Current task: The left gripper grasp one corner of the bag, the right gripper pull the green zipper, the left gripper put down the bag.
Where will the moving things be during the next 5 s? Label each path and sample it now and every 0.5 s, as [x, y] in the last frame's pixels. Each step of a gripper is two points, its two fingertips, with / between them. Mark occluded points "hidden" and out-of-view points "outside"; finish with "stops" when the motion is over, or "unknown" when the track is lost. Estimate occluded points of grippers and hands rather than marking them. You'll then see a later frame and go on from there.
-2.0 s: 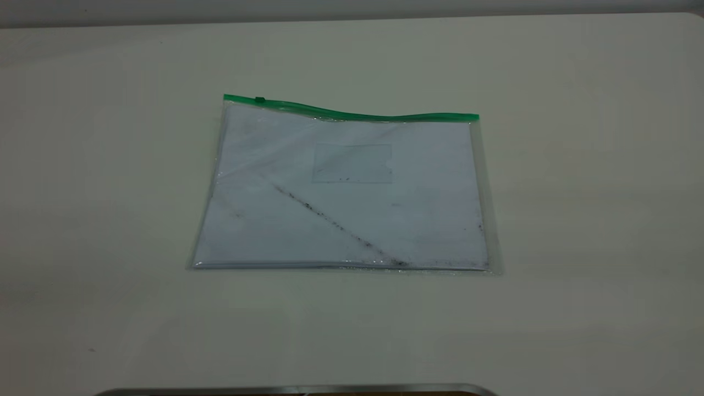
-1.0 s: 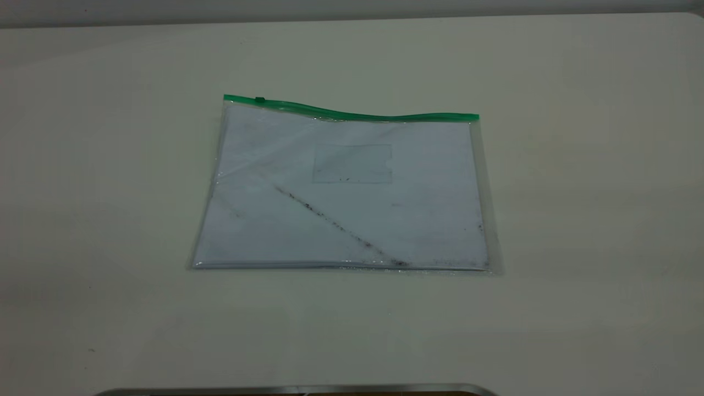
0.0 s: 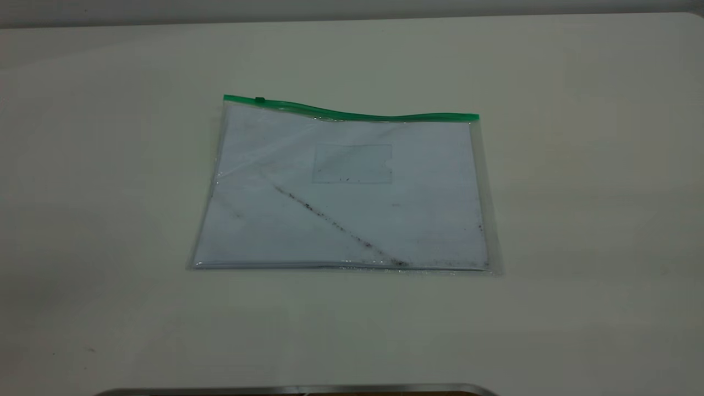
clear document bag with green zipper: [348, 187] [348, 187] [348, 187] [348, 187] [348, 187] [348, 187] [348, 188] [336, 178] [313, 148] [320, 154] [320, 165]
green zipper slider: [260, 100] [260, 100] [260, 100] [260, 100] [260, 100] [260, 100] [262, 97] [262, 77] [266, 19] [293, 16] [302, 27]
robot's left gripper: outside outside outside [17, 62]/[61, 55] [151, 93]/[178, 89] [216, 121]/[239, 112] [263, 132]/[283, 125] [262, 136]/[264, 136] [261, 38]/[262, 41] [284, 49]/[283, 53] [293, 57]/[292, 60]
robot's right gripper: outside outside [619, 63]/[660, 52] [400, 44]/[436, 41] [335, 28]/[367, 31] [334, 32]/[366, 35] [336, 32]/[367, 35] [333, 16]/[364, 17] outside [319, 15]/[341, 6] [310, 20]/[333, 13]

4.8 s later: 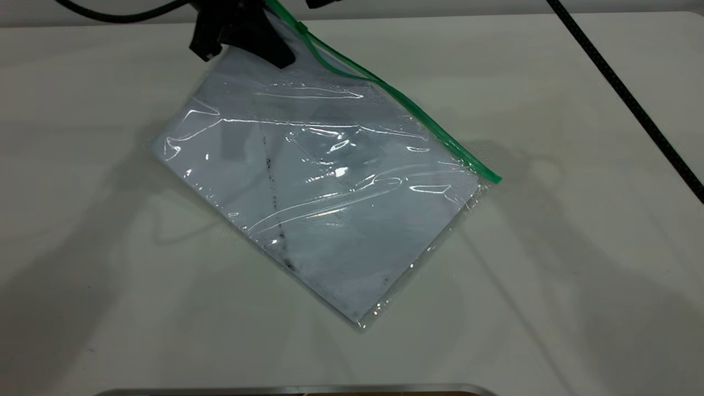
clear document bag with green zipper: [320, 165] [320, 165] [320, 165] [320, 165] [321, 165] [321, 165] [320, 164] [315, 155] [290, 128] [264, 103] [258, 67]
robot's left gripper: [293, 56]/[292, 60] [293, 57]/[292, 61] [294, 57]/[293, 60] [294, 56]/[293, 60] [294, 56]/[293, 60] [295, 55]/[294, 59] [295, 55]/[295, 59] [294, 43]/[293, 45] [292, 15]/[292, 17] outside outside
robot's right gripper: outside [309, 20]/[332, 14] [301, 32]/[324, 26] [297, 30]/[320, 25] [298, 21]/[323, 18] [283, 31]/[308, 27] [295, 29]/[300, 28] [305, 21]/[307, 21] [321, 20]/[323, 19] [333, 16]/[335, 16] [349, 27]/[351, 26]

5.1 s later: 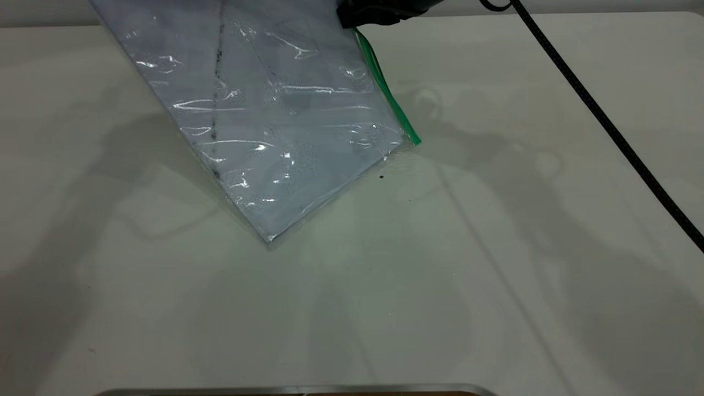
clear document bag with green zipper: [256, 57] [238, 6] [232, 7] [231, 8] [235, 2] [243, 81] [265, 148] [293, 198] [304, 217] stops
green zipper slider: hidden hidden hidden hidden [396, 55] [412, 132] [435, 182] [459, 207] [468, 217] stops
robot's left gripper: outside outside outside outside outside outside [281, 59]/[283, 58] outside outside outside outside
robot's right gripper: [352, 26]/[354, 25] [390, 79]/[393, 77] [392, 94]/[395, 92] [394, 96]/[397, 94] [405, 81]/[419, 75] outside outside outside outside outside outside

